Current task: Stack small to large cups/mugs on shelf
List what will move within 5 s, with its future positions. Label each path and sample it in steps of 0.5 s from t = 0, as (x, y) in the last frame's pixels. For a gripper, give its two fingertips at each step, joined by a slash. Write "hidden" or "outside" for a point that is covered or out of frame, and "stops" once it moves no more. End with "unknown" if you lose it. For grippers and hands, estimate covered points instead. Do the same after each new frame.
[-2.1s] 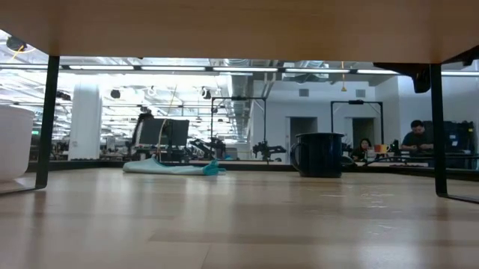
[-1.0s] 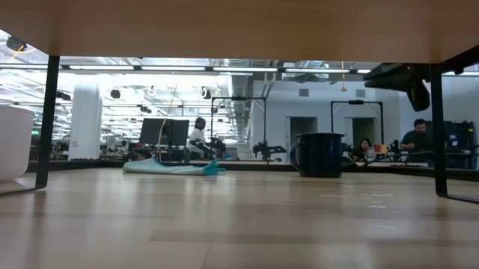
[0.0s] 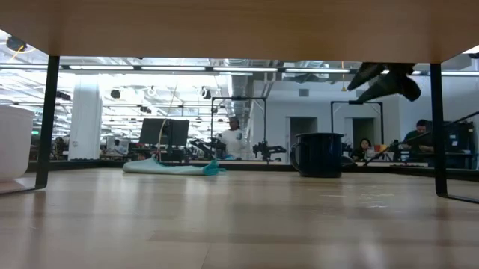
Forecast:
dark blue enamel mug: (319, 155) (319, 155) (319, 155) (321, 155) (321, 155) (312, 147) (284, 102) (278, 56) hidden hidden hidden
right gripper: (356, 102)/(348, 90) (350, 119)/(340, 112) (346, 133)/(337, 129) (342, 141)/(336, 138) (338, 145)/(333, 143) (327, 133)/(324, 131) (302, 93)/(299, 90) (295, 48)/(292, 45) outside outside outside

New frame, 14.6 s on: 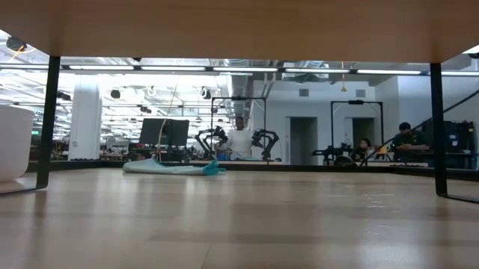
right gripper: outside (342, 80)/(339, 72) (349, 80)/(346, 71) (360, 80)/(358, 71) (369, 81)/(368, 70) stops

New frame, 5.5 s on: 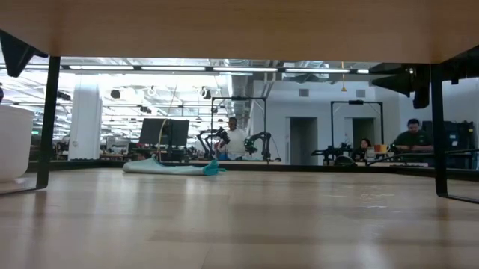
large white cup: (12, 143) (12, 143) (12, 143) (12, 143) (12, 142) (14, 136) (71, 86) hidden hidden hidden hidden
right gripper: (370, 82)/(368, 71) (370, 83)/(368, 72) (370, 84)/(368, 73) (370, 84)/(368, 73) (370, 84)/(368, 73) (370, 84)/(368, 73) (370, 84)/(368, 73) (372, 93)/(369, 82) stops
left gripper: (13, 76)/(0, 60) (14, 80)/(0, 65) (9, 92)/(0, 80) (4, 109)/(0, 103) (1, 116)/(0, 112) (8, 112)/(5, 109) (68, 63)/(64, 60) outside outside outside outside

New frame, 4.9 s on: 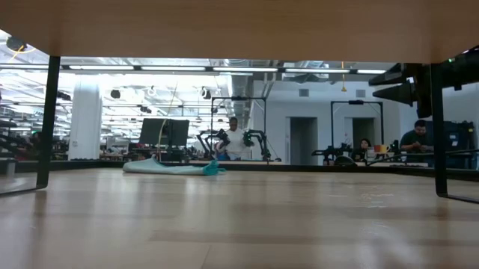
right gripper: (372, 94)/(368, 82) (373, 99)/(369, 88) (373, 102)/(369, 92) stops

